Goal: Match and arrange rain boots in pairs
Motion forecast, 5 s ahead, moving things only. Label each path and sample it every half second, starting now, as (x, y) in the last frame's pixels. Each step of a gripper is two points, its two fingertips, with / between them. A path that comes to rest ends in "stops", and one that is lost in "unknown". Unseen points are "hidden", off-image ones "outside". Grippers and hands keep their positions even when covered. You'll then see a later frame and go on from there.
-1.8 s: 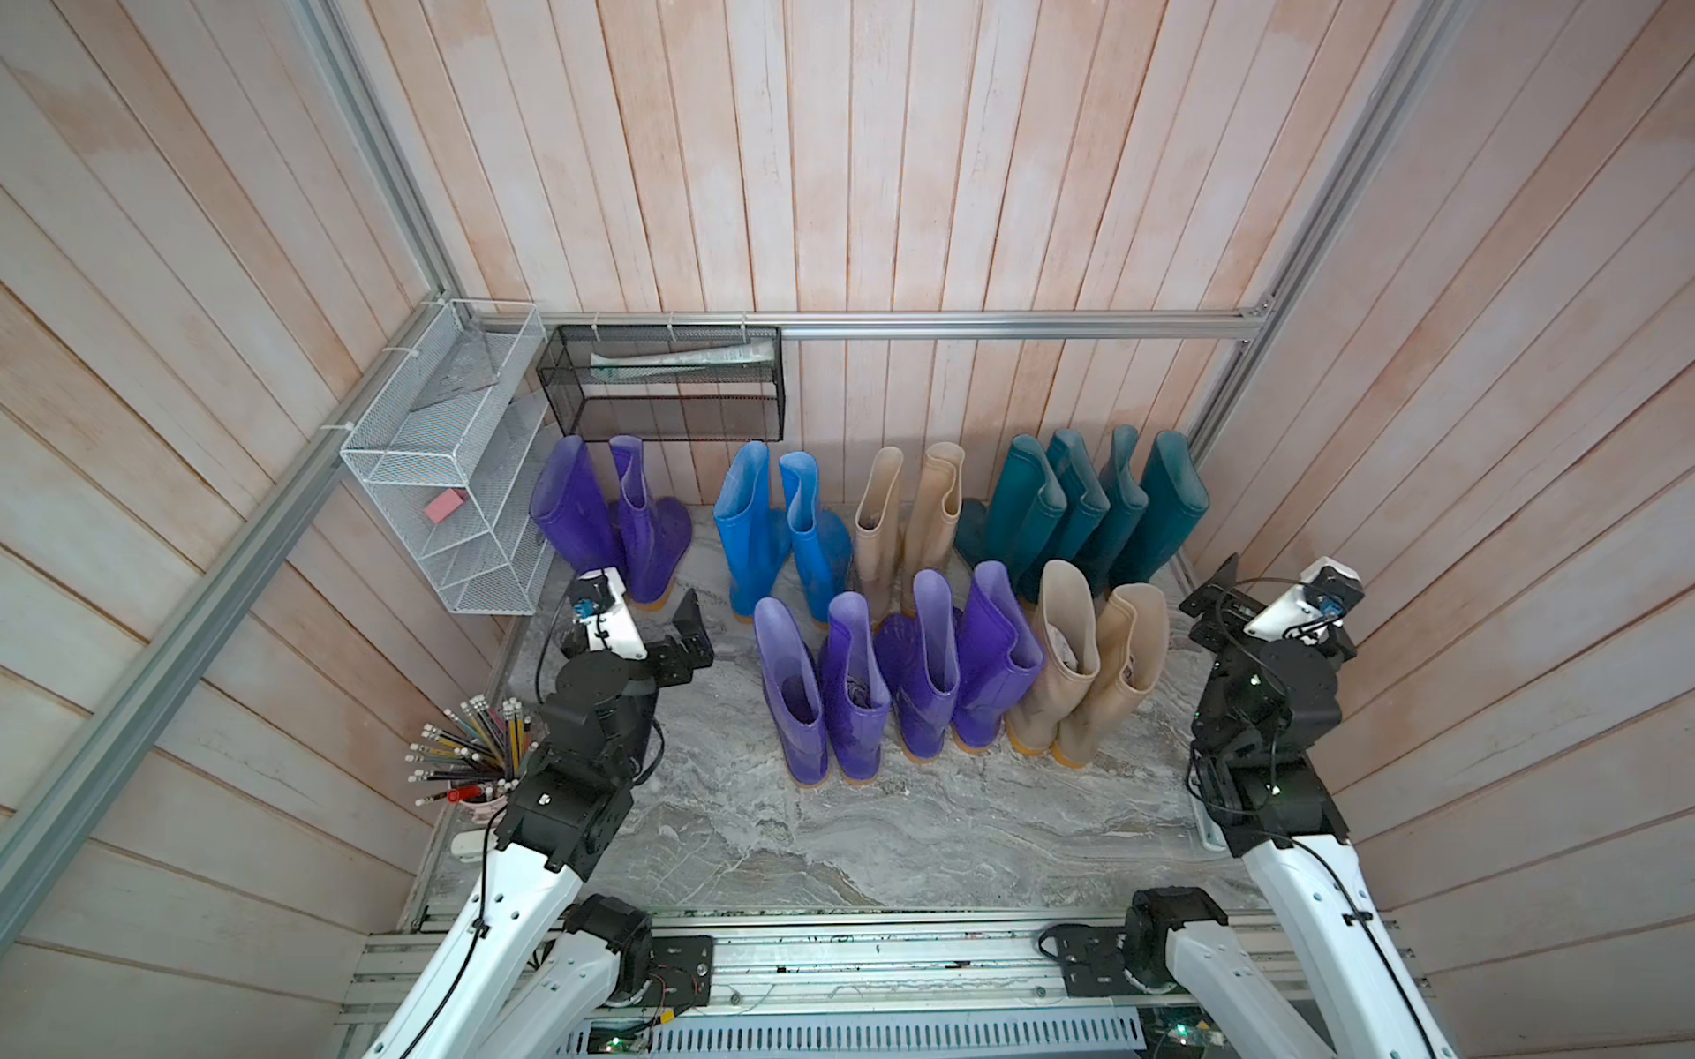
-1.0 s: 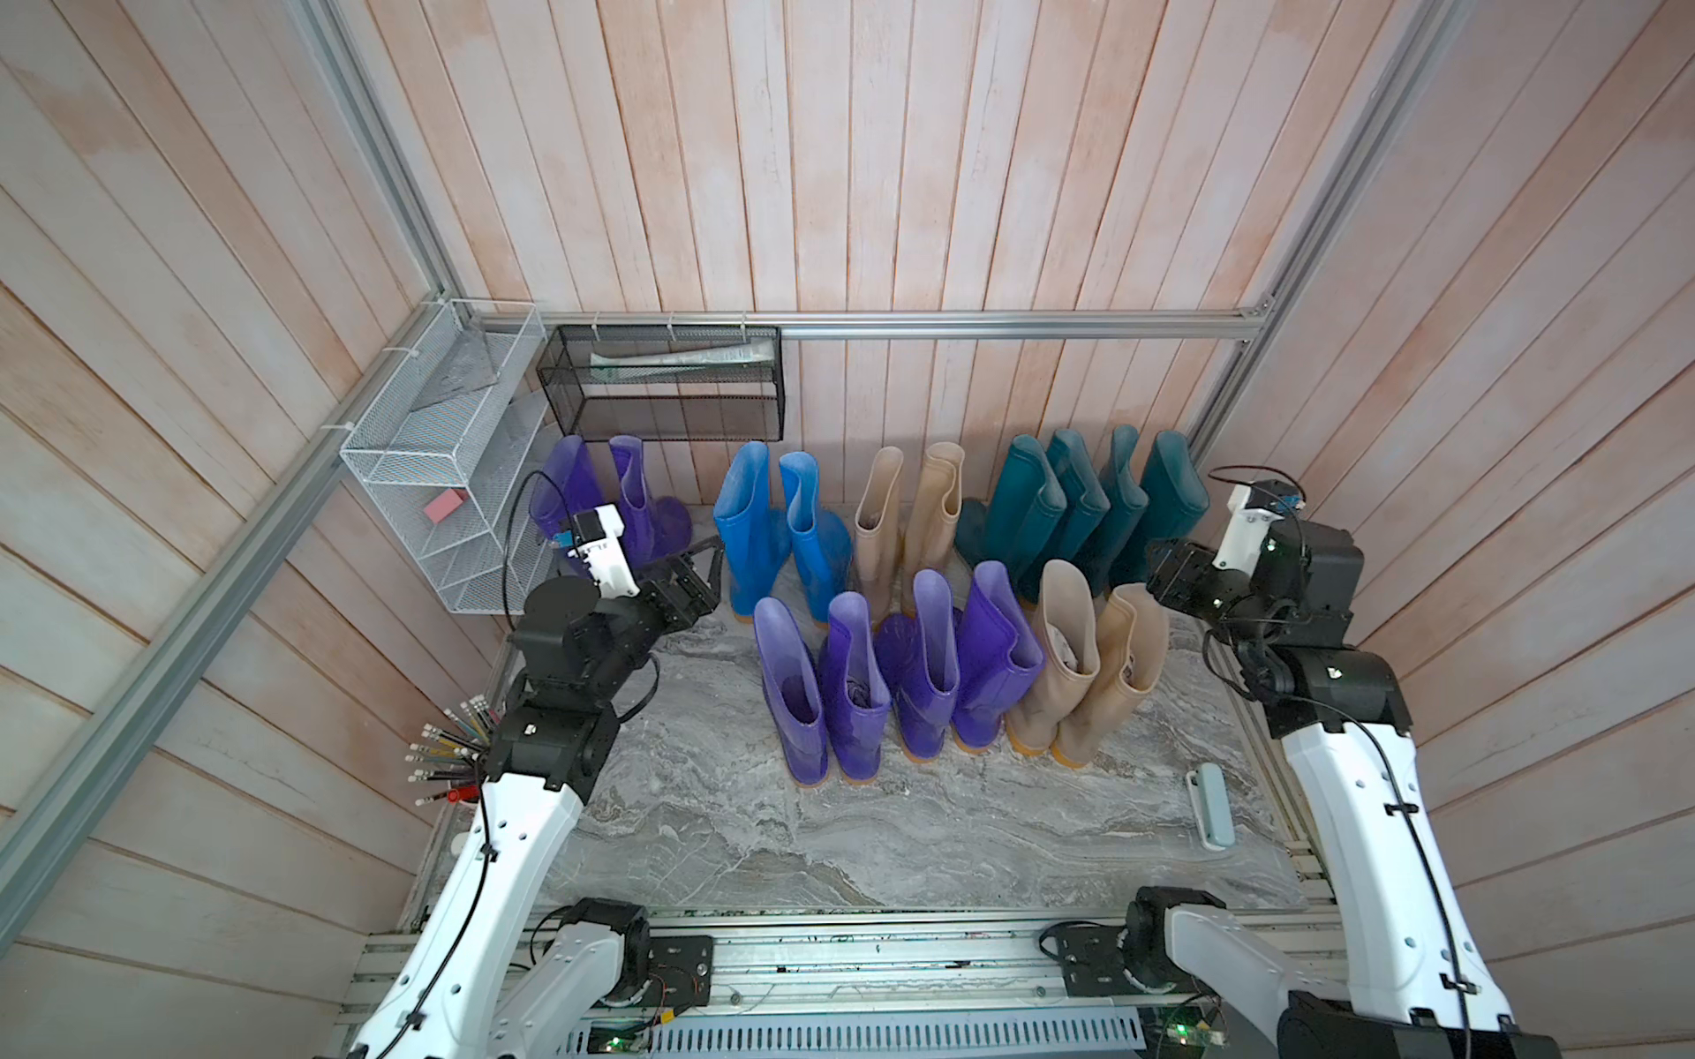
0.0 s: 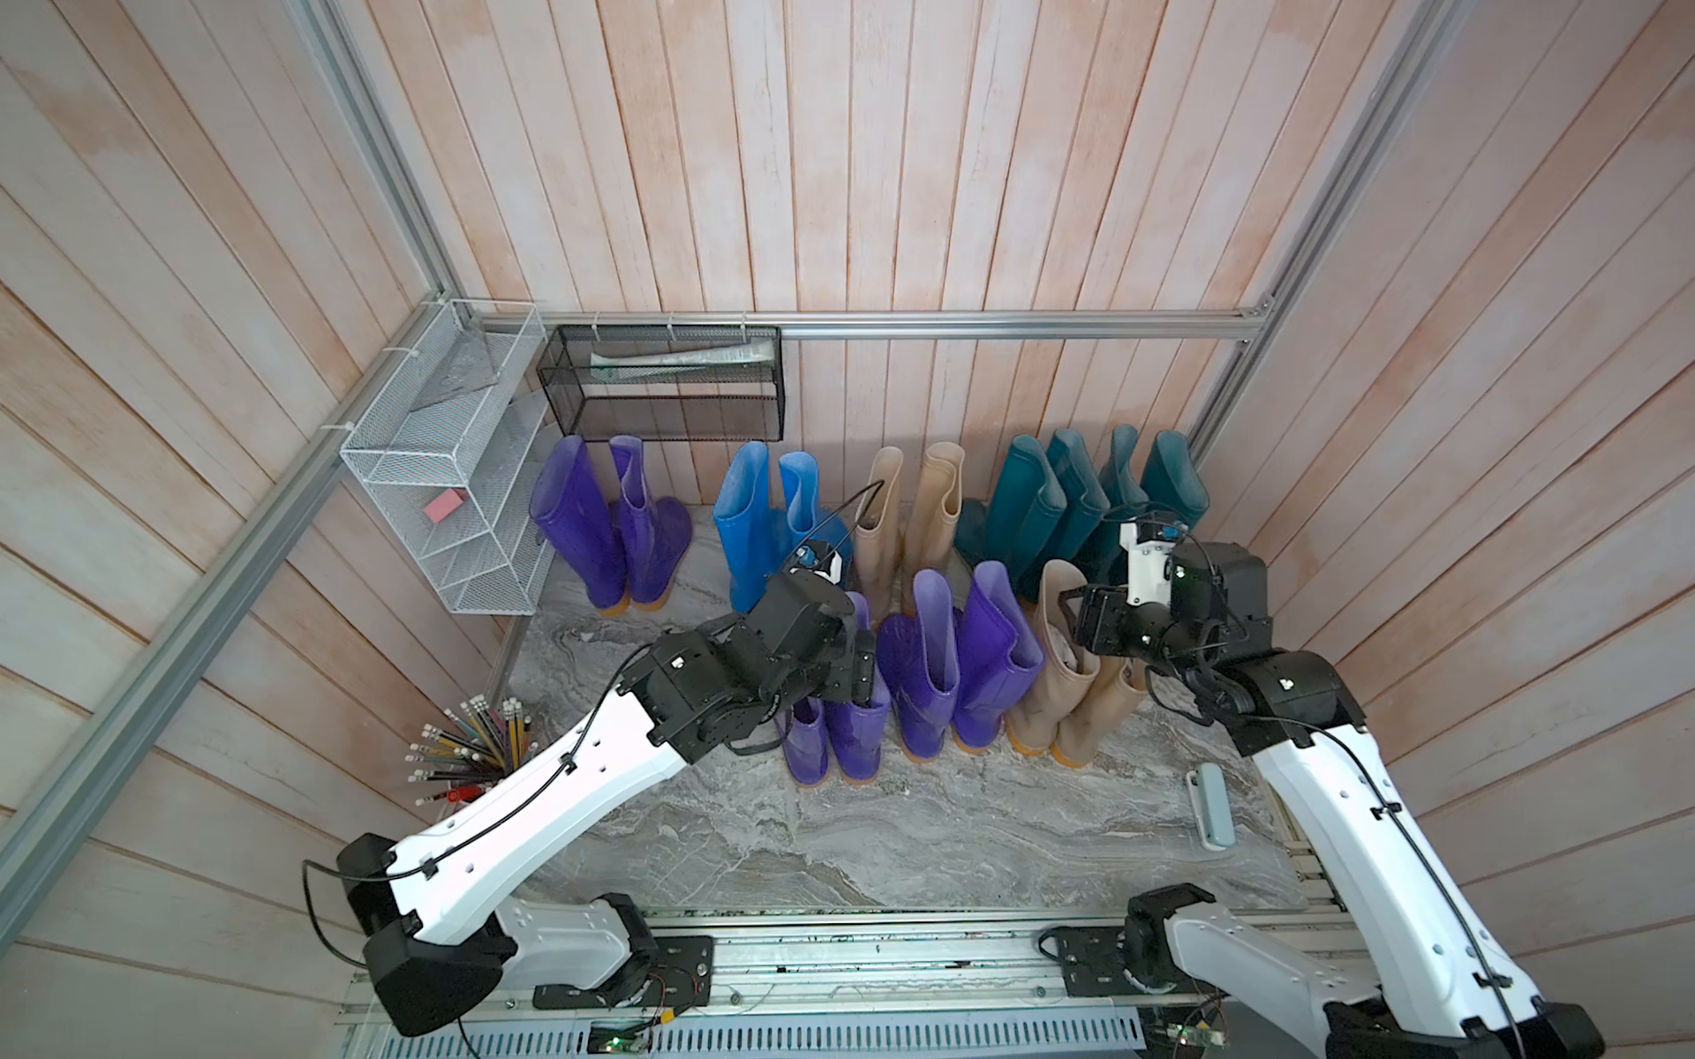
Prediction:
purple rain boot: (795, 691) (789, 691) (795, 691) (793, 691) (792, 691) (783, 689) (775, 686) (754, 688) stops
purple rain boot: (853, 688) (853, 688) (853, 688) (853, 688) (853, 688) (842, 685) (831, 681) (816, 691) stops
purple rain boot: (919, 665) (919, 665) (919, 665) (922, 663) (924, 662) (918, 663) (912, 664) (898, 671) (874, 672) stops
purple rain boot: (993, 657) (993, 657) (993, 657) (992, 657) (991, 657) (985, 658) (979, 659) (958, 663) (930, 686) stops
robot's left gripper: (807, 637)/(873, 648) (815, 657)/(858, 662) (814, 628)/(869, 633) (793, 647)/(871, 656) (796, 642)/(856, 646) (823, 650)/(844, 652) (791, 643)/(793, 643) (780, 646)/(782, 646) (786, 646)/(788, 647) (808, 643)/(810, 643) (782, 636)/(816, 643)
robot's right gripper: (1060, 597)/(1103, 601) (987, 589)/(1028, 584) (941, 610)/(990, 596) (956, 607)/(974, 602) (960, 604)/(965, 602) (957, 604)/(959, 603) (936, 608)/(939, 607) (909, 616)/(912, 616) (896, 623)/(899, 622) (917, 624)/(919, 623) (923, 614)/(945, 608)

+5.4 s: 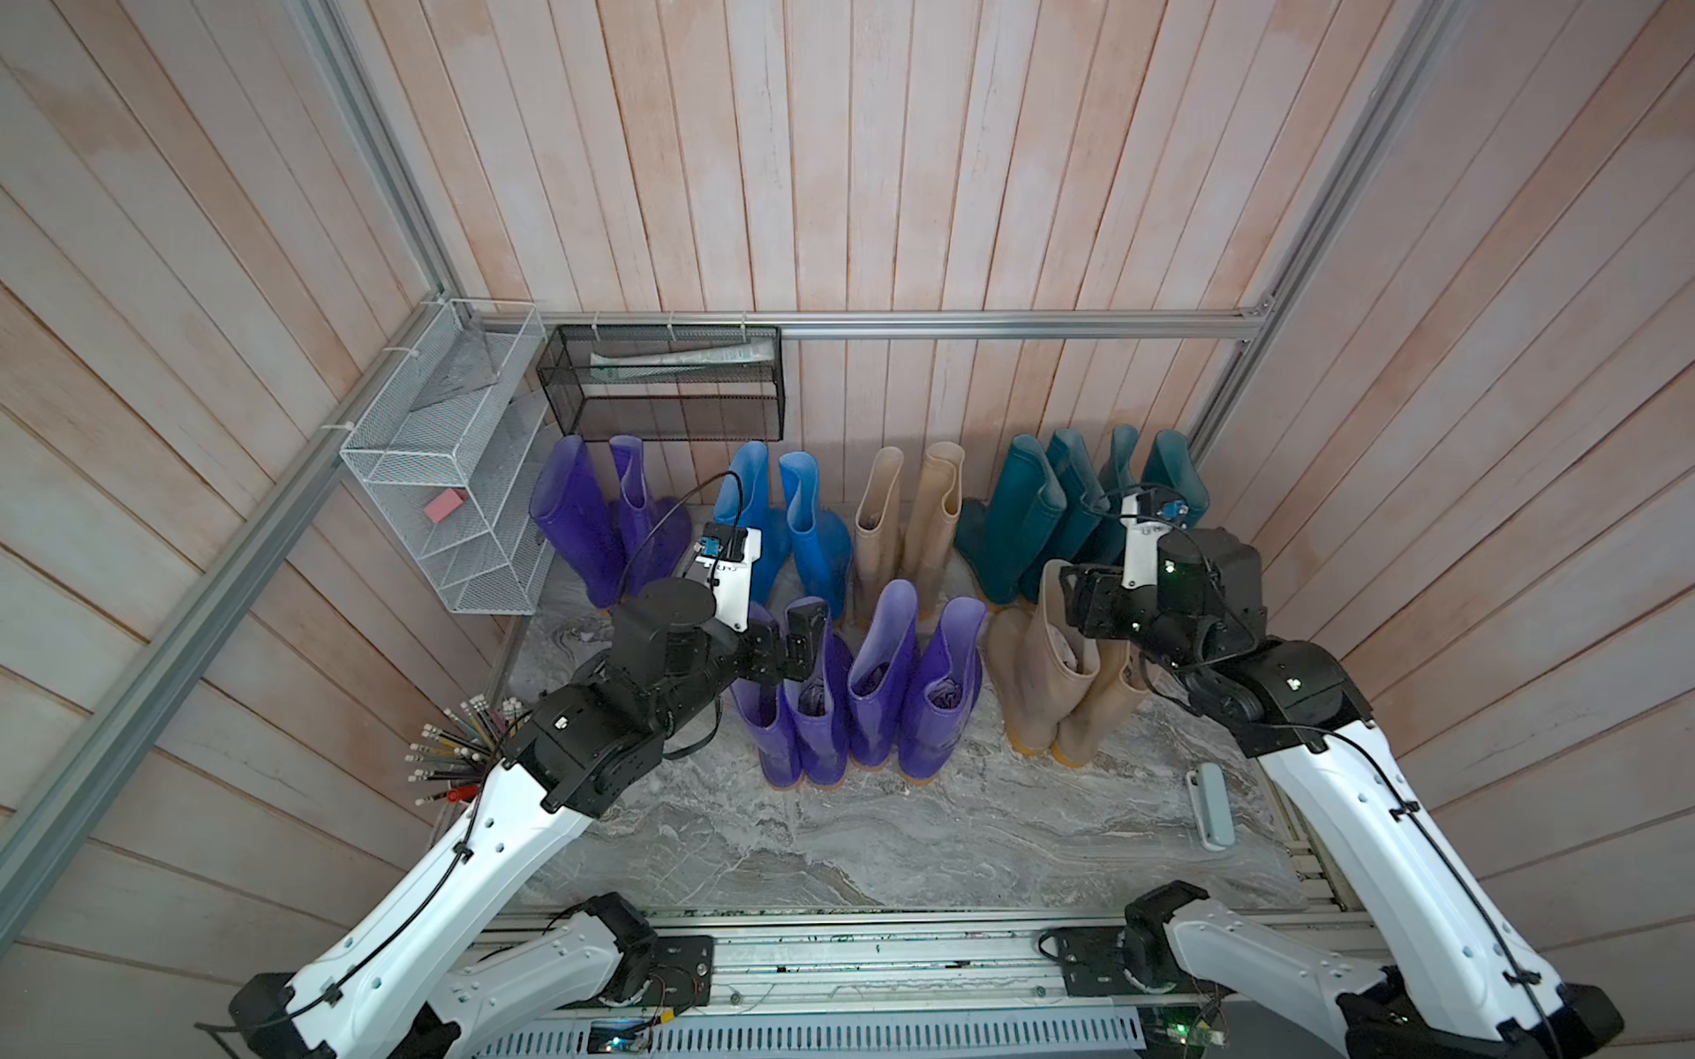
robot's left gripper: (751, 591)/(825, 609) (752, 582)/(827, 601) (752, 582)/(827, 600) (753, 581)/(827, 600) (741, 592)/(815, 611) (739, 593)/(813, 612) (742, 592)/(816, 611) (747, 593)/(820, 613) (743, 598)/(816, 618) (745, 598)/(817, 619) (711, 583)/(790, 598)
robot's right gripper: (1060, 573)/(1111, 575) (1078, 630)/(1101, 632) (1070, 627)/(1083, 628) (1111, 613)/(1177, 622) (1072, 624)/(1132, 631) (1068, 613)/(1121, 619) (1080, 618)/(1134, 624) (1069, 632)/(1126, 638) (1059, 633)/(1061, 633) (1054, 651)/(1057, 651) (1076, 581)/(1154, 583)

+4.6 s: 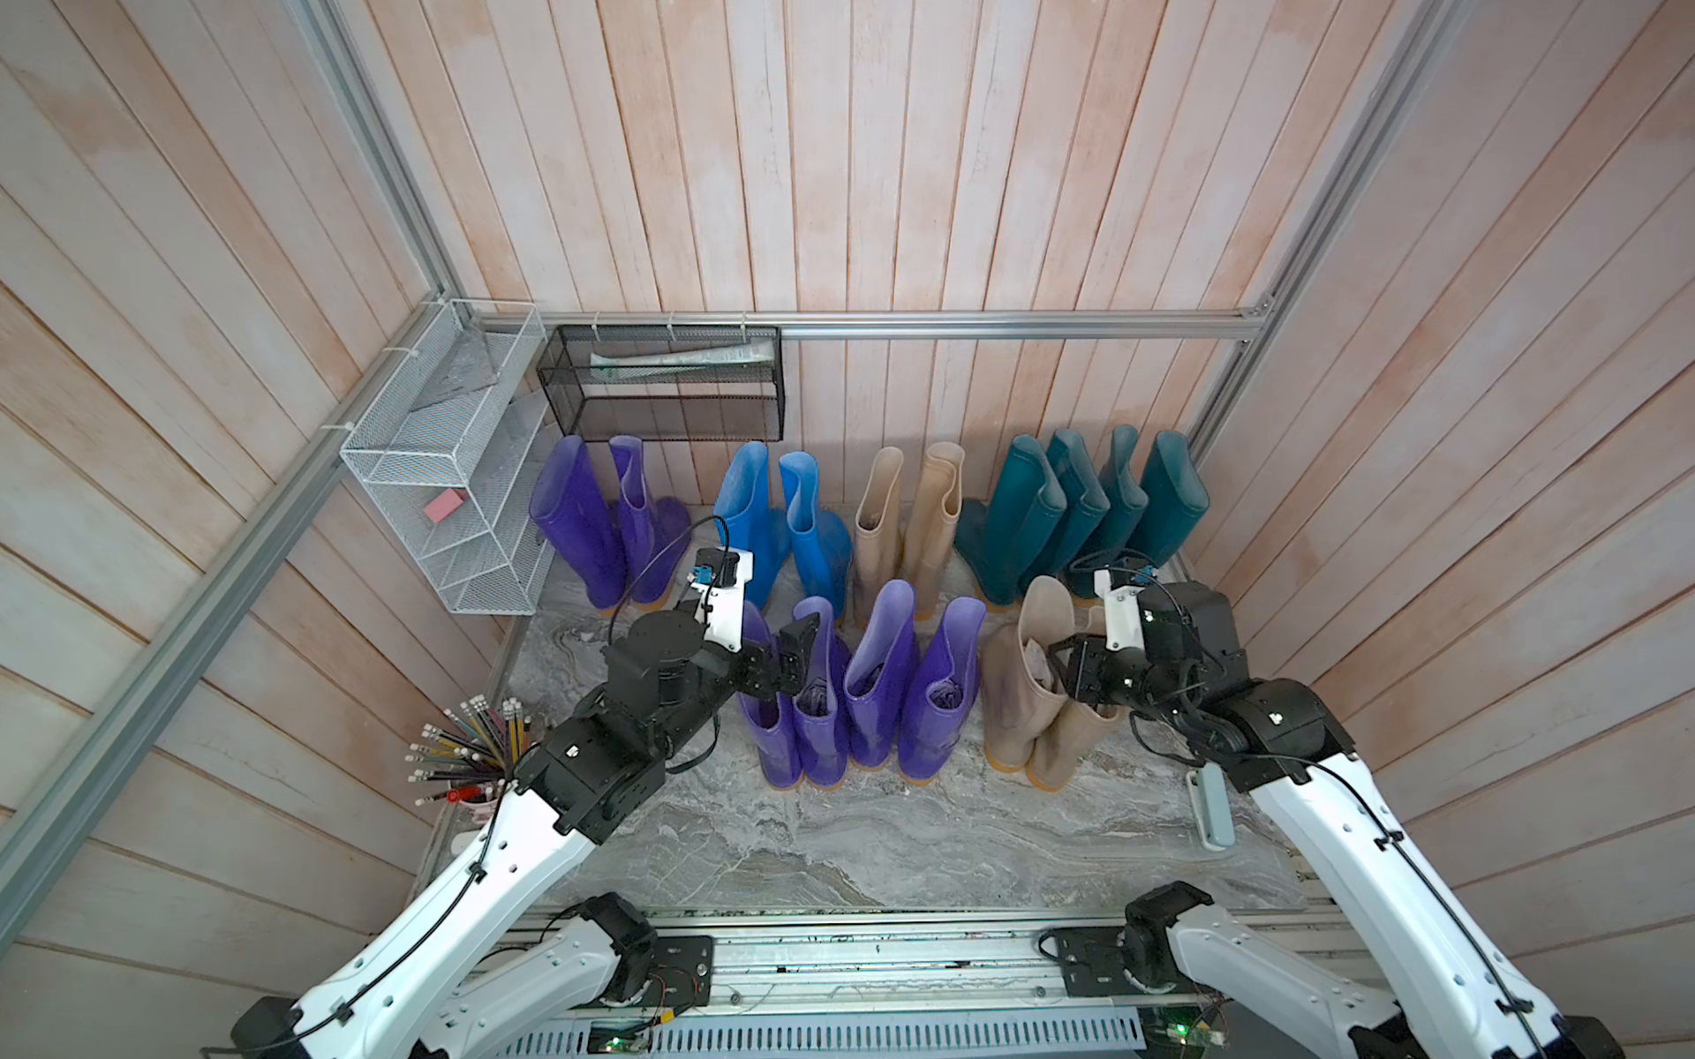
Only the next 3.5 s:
robot's left gripper: (745, 598)/(817, 618) (698, 574)/(779, 587) (657, 570)/(741, 579) (574, 599)/(648, 584) (606, 668)/(672, 658) (622, 634)/(686, 632) stops
robot's right gripper: (1050, 650)/(1072, 652) (1101, 571)/(1186, 576) (1172, 541)/(1268, 560) (1228, 610)/(1305, 645) (1139, 647)/(1201, 661) (1086, 641)/(1148, 639) (1102, 642)/(1167, 654) (1103, 638)/(1169, 652)

